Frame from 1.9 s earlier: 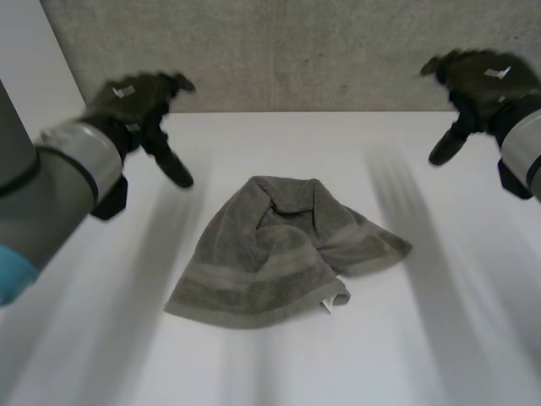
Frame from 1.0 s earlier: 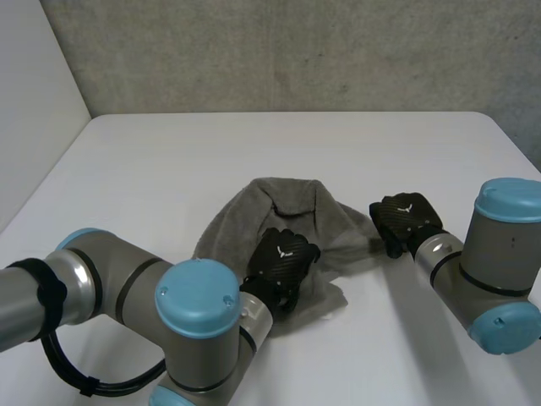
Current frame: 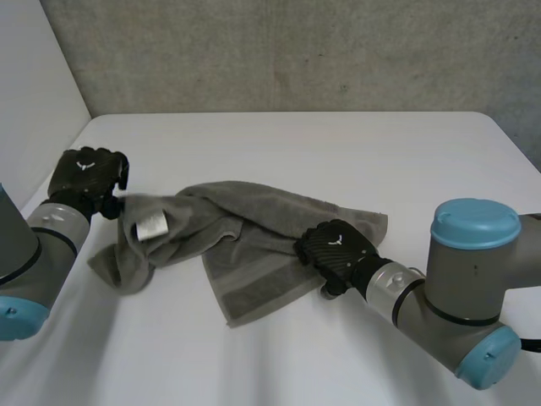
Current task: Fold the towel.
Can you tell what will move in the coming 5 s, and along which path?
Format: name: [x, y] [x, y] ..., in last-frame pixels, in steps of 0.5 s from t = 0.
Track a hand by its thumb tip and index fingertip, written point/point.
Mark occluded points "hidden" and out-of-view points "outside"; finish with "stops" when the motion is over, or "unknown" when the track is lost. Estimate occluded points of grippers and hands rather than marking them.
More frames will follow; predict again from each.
gray towel: [242, 243] [245, 246] [255, 243] [278, 244] [304, 248] [301, 246] [298, 246] [298, 247] [298, 247] [298, 245] [281, 250]
left hand: [115, 212]/[123, 188] [161, 238]/[183, 144] [183, 274]/[210, 202] [195, 295]/[225, 240] [179, 282]/[206, 237] [154, 265]/[178, 222] [148, 266]/[173, 221] [151, 270]/[175, 224] [153, 272]/[177, 226] [155, 274]/[179, 228] [153, 244]/[166, 183]
right hand: [327, 294]/[301, 257] [342, 282]/[314, 241] [378, 258]/[356, 227] [425, 241]/[408, 207] [439, 273]/[415, 221] [402, 327]/[366, 273] [399, 328]/[364, 279] [396, 332]/[362, 280] [395, 324]/[371, 282] [397, 315]/[377, 287] [463, 241]/[451, 222]

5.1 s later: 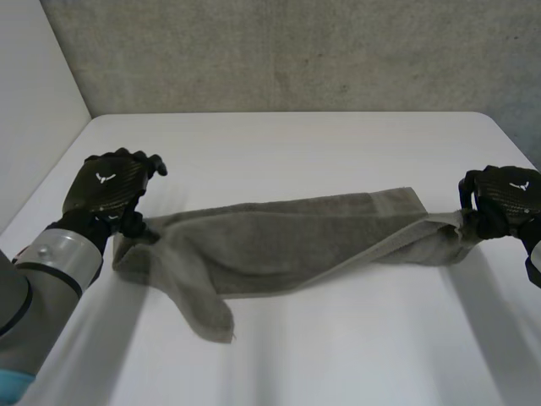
gray towel: [278, 250] [282, 250] [282, 250] [283, 248] [250, 212] [267, 161] [280, 154] [281, 197] [280, 218] [280, 218] [286, 207]
left hand: [153, 239]/[163, 173] [175, 284]/[205, 210] [209, 366]/[248, 310] [203, 331]/[233, 288] [104, 174]/[121, 134] [96, 66]/[110, 38] [135, 141]/[149, 117] [148, 232]/[183, 175] [160, 280]/[202, 211] [176, 304]/[211, 244] [143, 252]/[168, 206]
right hand: [477, 227]/[466, 209] [467, 250]/[456, 230] [465, 254]/[451, 234] [458, 258]/[441, 237] [493, 147]/[479, 128] [486, 39]/[471, 23] [445, 127]/[429, 107] [436, 224]/[417, 201] [436, 265]/[415, 239] [434, 274]/[413, 248] [468, 217]/[452, 194]

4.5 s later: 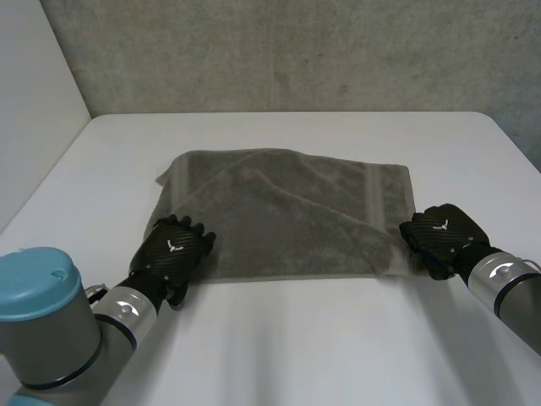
gray towel: [280, 218] [286, 207] [292, 195] [292, 161] [283, 117] [282, 167] [287, 211] [309, 244] [309, 244] [304, 241] [299, 238]
left hand: [176, 304]/[211, 244] [143, 252]/[168, 206] [110, 200]/[125, 168] [90, 169]/[99, 145] outside [128, 217]/[138, 200] [86, 211]/[96, 197] [150, 202]/[161, 186] [153, 200]/[163, 184] [155, 202]/[165, 187] [156, 204]/[166, 189]
right hand: [434, 274]/[413, 248] [468, 217]/[452, 194] [501, 161]/[491, 141] [521, 127]/[515, 109] outside [446, 219]/[428, 196] [510, 220]/[493, 207] [444, 233]/[418, 196] [419, 340]/[381, 275] [429, 324]/[400, 275] [439, 308]/[420, 274]

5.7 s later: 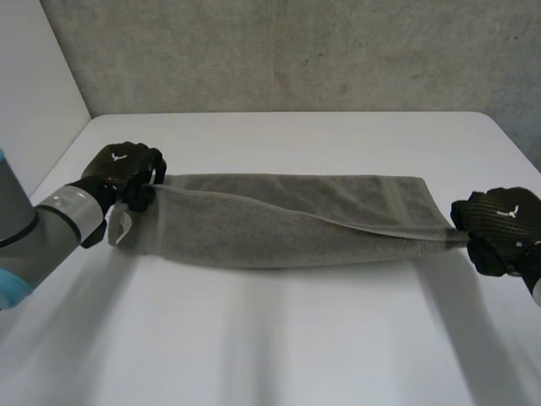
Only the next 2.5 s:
gray towel: [284, 221] [303, 229] [300, 239] [300, 223] stops
left hand: [148, 198]/[158, 182] [101, 233]/[112, 214] [159, 200]/[170, 183] [179, 191]/[190, 156] [186, 214]/[199, 146] [178, 228]/[189, 154]
right hand: [474, 250]/[460, 229] [510, 250]/[494, 231] [429, 222]/[411, 209] [423, 197]/[406, 166] [430, 231]/[408, 175] [443, 263]/[417, 200]

